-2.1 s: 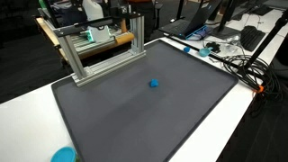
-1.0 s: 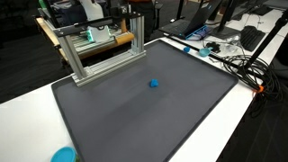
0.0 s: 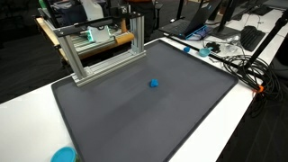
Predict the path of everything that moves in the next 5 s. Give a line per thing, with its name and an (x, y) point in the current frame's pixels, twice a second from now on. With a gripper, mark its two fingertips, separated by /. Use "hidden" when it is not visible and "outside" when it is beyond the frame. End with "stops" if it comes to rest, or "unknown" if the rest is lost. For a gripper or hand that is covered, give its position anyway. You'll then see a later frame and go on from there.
gripper: outside outside (115, 8)/(132, 5) (113, 10)/(130, 8) (113, 10)/(129, 8) (115, 10)/(129, 8) (116, 11)/(128, 9) (117, 12)/(128, 10) (117, 12)/(128, 10) (117, 13)/(127, 11) (118, 14)/(125, 13)

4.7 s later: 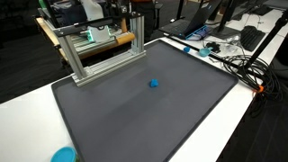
wooden roller with handle: (125, 33) (128, 31) (132, 28) (149, 22) (149, 49) (148, 59) (150, 63) (152, 65) (156, 66) (156, 72) (154, 74)
gripper: (117, 13)/(127, 12) (118, 14)/(125, 13) (122, 7)/(131, 6) outside (143, 23)/(154, 22) (143, 38)/(153, 37) (143, 48)/(151, 45) (147, 47)/(155, 44) (153, 46)/(161, 43) (152, 54)/(161, 52) (151, 56)/(159, 54)

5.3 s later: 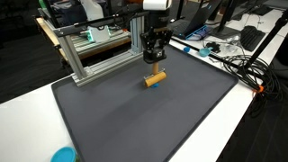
wooden roller with handle: (155, 75) (155, 77) (154, 77) (153, 78) (153, 78) (152, 78) (152, 77) (151, 77) (150, 77) (150, 77) (151, 73)
gripper: (152, 58)/(160, 55) (151, 60)/(159, 58) (150, 60)/(158, 58) (150, 61)/(158, 59) (150, 62)/(158, 59) (150, 62)/(157, 59) (150, 61)/(157, 59) (150, 61)/(157, 59) stops

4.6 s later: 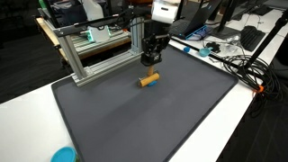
wooden roller with handle: (149, 76) (151, 73) (152, 69) (156, 65) (161, 68) (161, 77) (158, 82) (154, 84) (150, 84) (150, 81) (153, 76)
blue play dough: (152, 83) (153, 79) (154, 75) (158, 72) (163, 75) (162, 83) (159, 87) (155, 89) (153, 90) stops
gripper: (148, 61)/(156, 59) (147, 61)/(155, 59) (148, 59)/(155, 56) (155, 45)/(161, 42) (160, 47)/(168, 45) (157, 64)/(165, 61) (157, 68)/(166, 66) (154, 66)/(163, 65) (149, 66)/(158, 65) (149, 65)/(156, 62) (151, 60)/(159, 57)

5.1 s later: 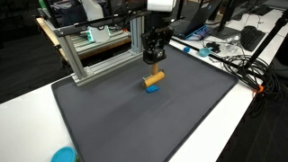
wooden roller with handle: (154, 75) (153, 74) (153, 79) (154, 84) (154, 85) (155, 85) (156, 83) (158, 80) (160, 77) (151, 66) (144, 55)
gripper: (151, 58)/(159, 55) (150, 56)/(159, 54) (148, 63)/(157, 61) (150, 67)/(159, 65) (151, 68)/(160, 66) (151, 69)/(161, 67) (152, 70)/(162, 69) (155, 75)/(164, 73) (158, 62)/(167, 59) (149, 37)/(155, 35) (147, 35)/(150, 32)

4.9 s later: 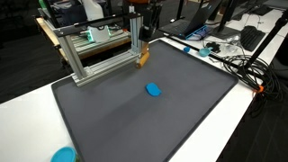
wooden roller with handle: (143, 56) (146, 53) (149, 50) (154, 49) (161, 55) (162, 67) (152, 75) (152, 82) (152, 87) stops
gripper: (146, 35)/(150, 33) (151, 32)/(153, 29) (157, 30)/(157, 27) (159, 21)/(154, 16) (168, 34)/(161, 28) (167, 48)/(161, 41) (152, 62)/(147, 55) (153, 67)/(148, 60) (154, 75)/(149, 68) (153, 75)/(148, 68) (155, 74)/(150, 68)

